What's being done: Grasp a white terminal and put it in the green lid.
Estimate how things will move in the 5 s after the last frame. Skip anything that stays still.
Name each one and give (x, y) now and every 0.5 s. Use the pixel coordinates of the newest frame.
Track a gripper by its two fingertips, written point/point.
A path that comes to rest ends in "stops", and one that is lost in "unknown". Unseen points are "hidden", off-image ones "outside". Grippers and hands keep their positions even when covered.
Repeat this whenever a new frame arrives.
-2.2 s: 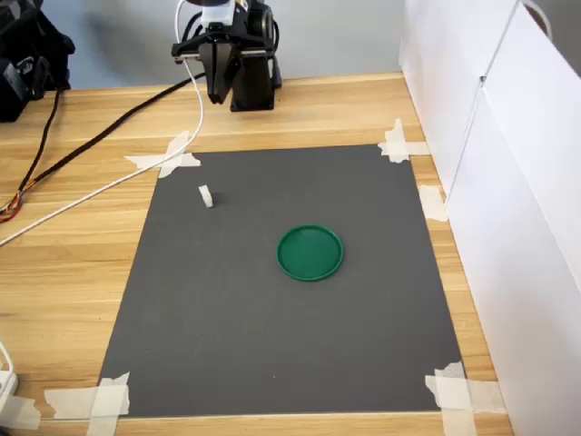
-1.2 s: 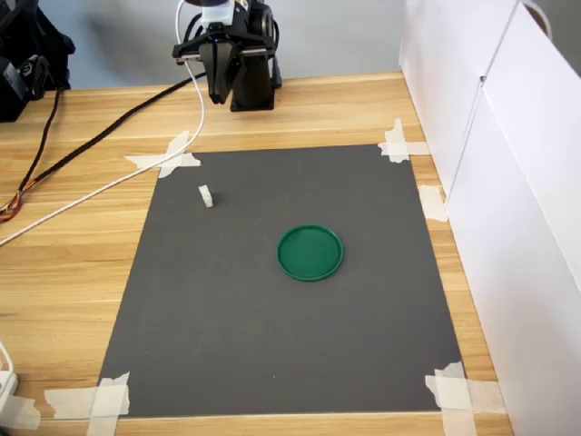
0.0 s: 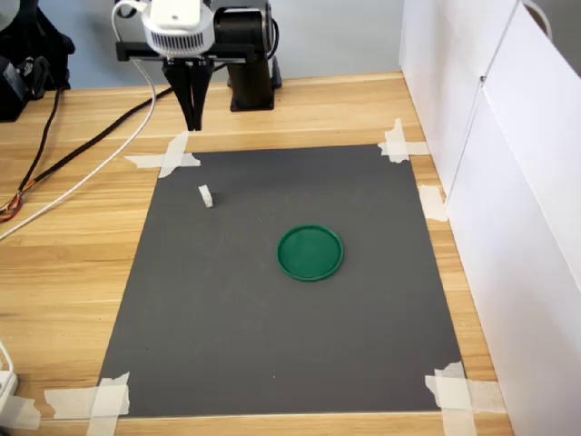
white terminal: (206, 196) (206, 196) (206, 196) (206, 196) (206, 196) (206, 196) (206, 196) hidden hidden hidden (238, 166)
gripper: (198, 130)/(198, 130) (226, 129)/(226, 129) (208, 128)/(184, 142) (220, 125)/(178, 153) (208, 147)/(165, 176) (214, 161)/(173, 189) (223, 177)/(184, 204) (224, 185)/(187, 212) (218, 192)/(196, 207) (208, 185)/(202, 189) (227, 162)/(219, 167)

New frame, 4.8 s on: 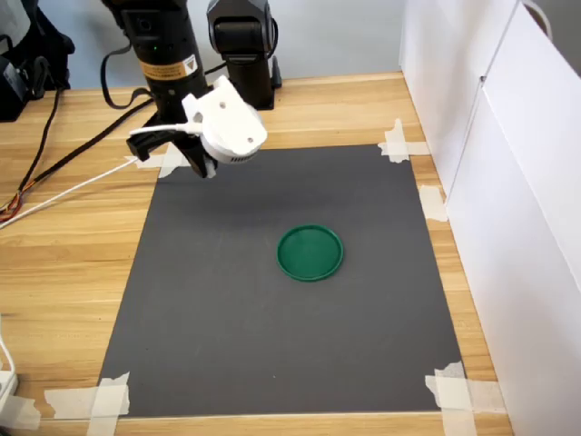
white terminal: (209, 167) (282, 163) (299, 198) (307, 227) (312, 242) (312, 244) (310, 244) stops
gripper: (210, 167)/(203, 172) (284, 166)/(276, 172) (303, 202)/(296, 208) (304, 226)/(298, 232) (313, 239)/(308, 246) (311, 238)/(305, 246) (321, 219)/(293, 254) (332, 144)/(328, 147) (220, 2)/(220, 2) (199, 65)/(199, 65) (222, 87)/(222, 87)

